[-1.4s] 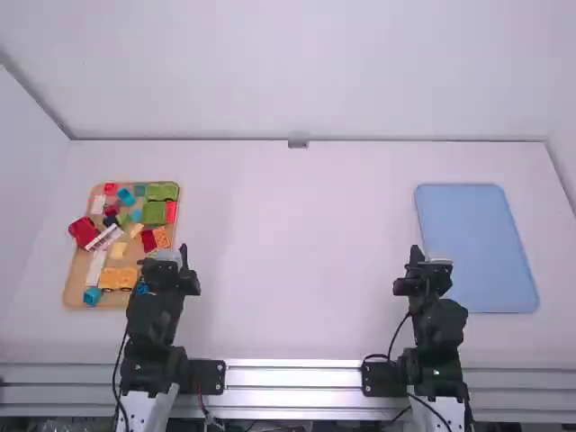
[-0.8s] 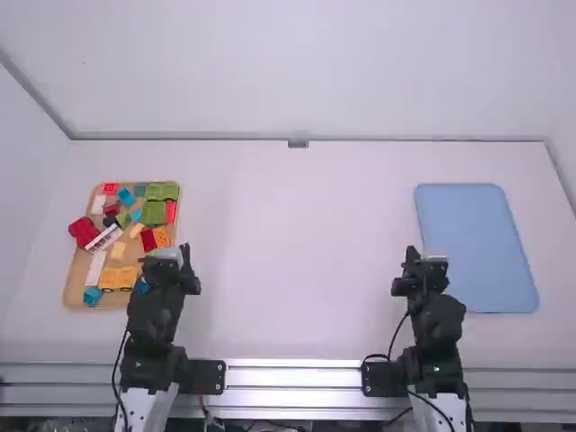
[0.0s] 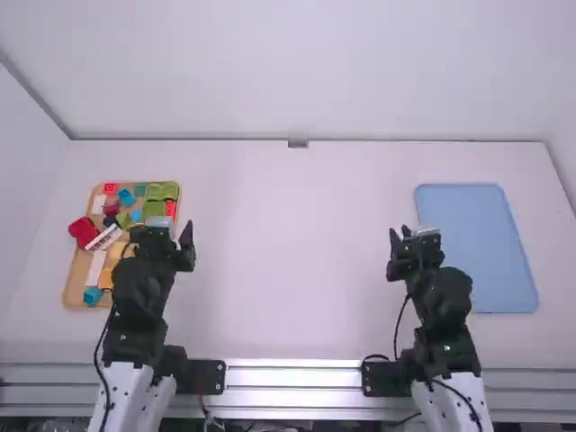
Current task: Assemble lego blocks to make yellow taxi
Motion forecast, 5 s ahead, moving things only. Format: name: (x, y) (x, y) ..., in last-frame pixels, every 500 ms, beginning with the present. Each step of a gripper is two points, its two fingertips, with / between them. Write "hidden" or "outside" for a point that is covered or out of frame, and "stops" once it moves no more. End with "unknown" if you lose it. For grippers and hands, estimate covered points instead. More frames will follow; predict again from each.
robot's left gripper: (168, 223)/(190, 224) (159, 206)/(192, 203) (125, 221)/(164, 204) (86, 240)/(122, 211) (86, 268)/(114, 234) (98, 270)/(119, 233) (95, 270)/(118, 237) (116, 288)/(133, 258) (122, 294)/(133, 264) (124, 287)/(132, 268) (164, 224)/(185, 217)
robot's right gripper: (391, 229)/(400, 227) (367, 204)/(383, 197) (318, 195)/(336, 178) (272, 195)/(287, 166) (233, 222)/(235, 184) (213, 230)/(208, 189) (213, 230)/(207, 189) (215, 226)/(211, 185) (216, 225)/(212, 184) (220, 220)/(217, 179) (254, 202)/(254, 167)

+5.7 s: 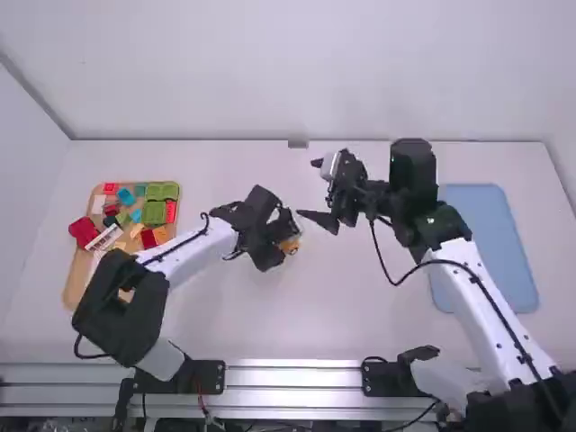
yellow lego car base with wheels: (283, 247) (287, 264) stops
robot's left gripper: (271, 245)/(281, 263) (277, 256)/(278, 276) (274, 235)/(279, 270) (171, 204)/(207, 209) (96, 255)/(121, 219) (72, 257)/(92, 217) (71, 242)/(112, 227) (99, 237)/(129, 240) (108, 242)/(134, 242) (106, 244)/(131, 243) (112, 244)/(132, 243)
robot's right gripper: (298, 211)/(312, 166) (302, 227)/(321, 186) (300, 207)/(316, 168) (260, 201)/(267, 160) (231, 219)/(232, 178) (224, 226)/(223, 184) (228, 222)/(229, 180) (233, 218)/(234, 177) (235, 217)/(237, 176) stops

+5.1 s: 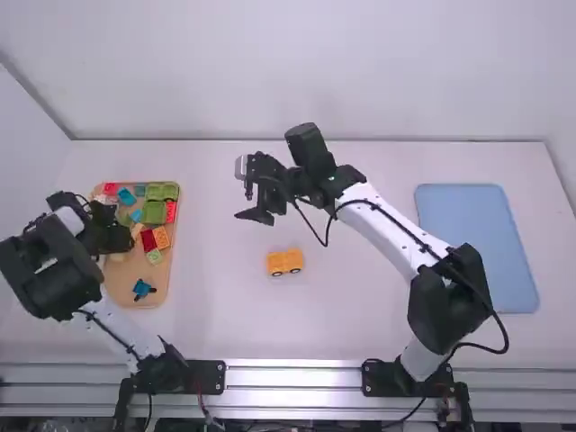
pale yellow lego brick: (118, 252) (119, 254) (123, 253) hidden hidden hidden hidden (240, 268) stops
robot's left gripper: (113, 247)/(133, 244) (116, 248)/(128, 247) (121, 256)/(131, 253) (147, 223)/(158, 223) (229, 227)/(234, 234) (247, 257)/(249, 267) (243, 249)/(249, 282) (232, 226)/(238, 263) (237, 240)/(247, 274) (238, 256)/(245, 282) (244, 263)/(245, 273)
robot's right gripper: (236, 214)/(238, 173) (236, 214)/(239, 174) (240, 211)/(243, 170) (250, 203)/(254, 165) (280, 219)/(281, 181) (299, 227)/(297, 184) (298, 225)/(296, 181) (298, 223)/(296, 179) (299, 224)/(298, 181) (300, 239)/(299, 198) (302, 239)/(307, 203)

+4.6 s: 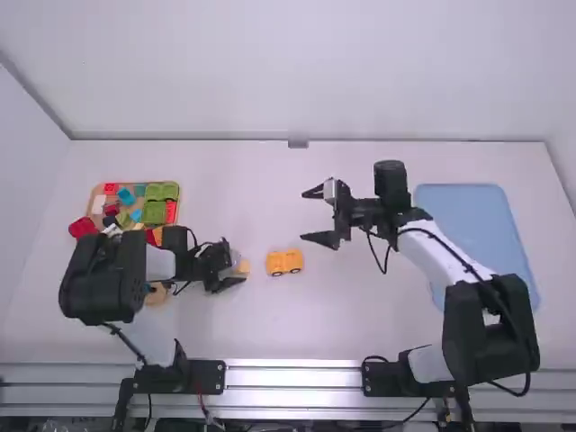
pale yellow lego brick: (240, 268) (243, 264) (245, 259) (253, 257) (270, 259) (272, 259) stops
robot's left gripper: (240, 256)/(245, 279) (243, 262)/(245, 272) (246, 258)/(247, 268) (264, 256)/(264, 267) (274, 255)/(276, 266) (275, 253)/(277, 263) (275, 254)/(277, 264) stops
robot's right gripper: (301, 236)/(302, 196) (303, 239)/(309, 204) (298, 261)/(300, 228) (292, 277)/(289, 244) (288, 280)/(284, 247) (286, 276)/(284, 251) stops

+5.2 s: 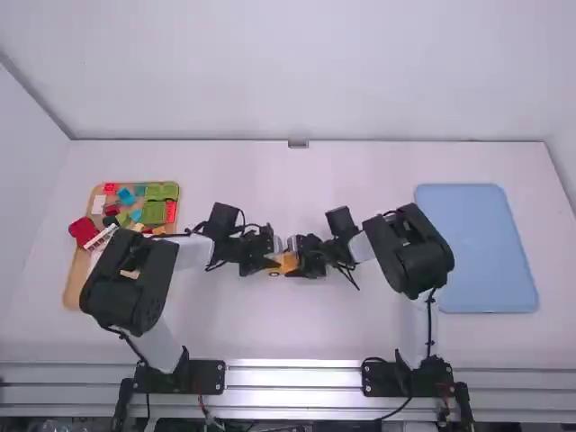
robot's left gripper: (278, 254)/(278, 264) (277, 256)/(278, 266) (277, 254)/(278, 267) (277, 255)/(278, 264) (273, 254)/(275, 264) (271, 248)/(274, 268) (271, 245)/(274, 264) (269, 261)/(269, 261) (275, 253)/(275, 253) (274, 253)/(274, 253) (275, 264)/(275, 264)

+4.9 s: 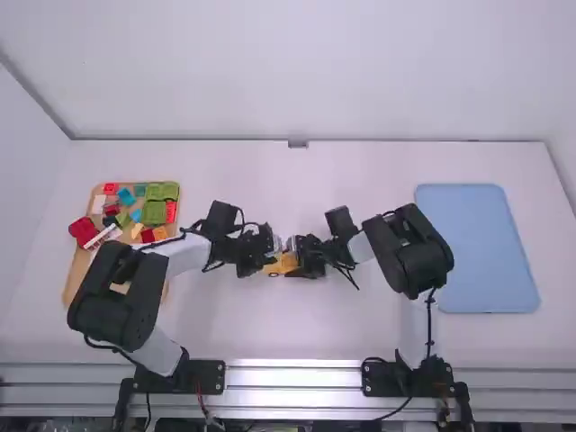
robot's left gripper: (276, 261)/(276, 261) (279, 260)/(279, 260) (278, 260)/(278, 260) (269, 224)/(279, 247) (203, 195)/(241, 206) (156, 220)/(197, 210) (99, 245)/(134, 216) (64, 266)/(90, 227) (71, 232)/(103, 202) (107, 222)/(131, 219) (121, 226)/(134, 229)
robot's right gripper: (285, 272)/(283, 253) (287, 270)/(286, 251) (287, 270)/(286, 251) (285, 271)/(283, 245) (294, 265)/(296, 233) (283, 233)/(290, 194) (264, 221)/(270, 181) (237, 208)/(241, 171) (235, 203)/(240, 165) (235, 199)/(243, 164) (240, 192)/(250, 157)

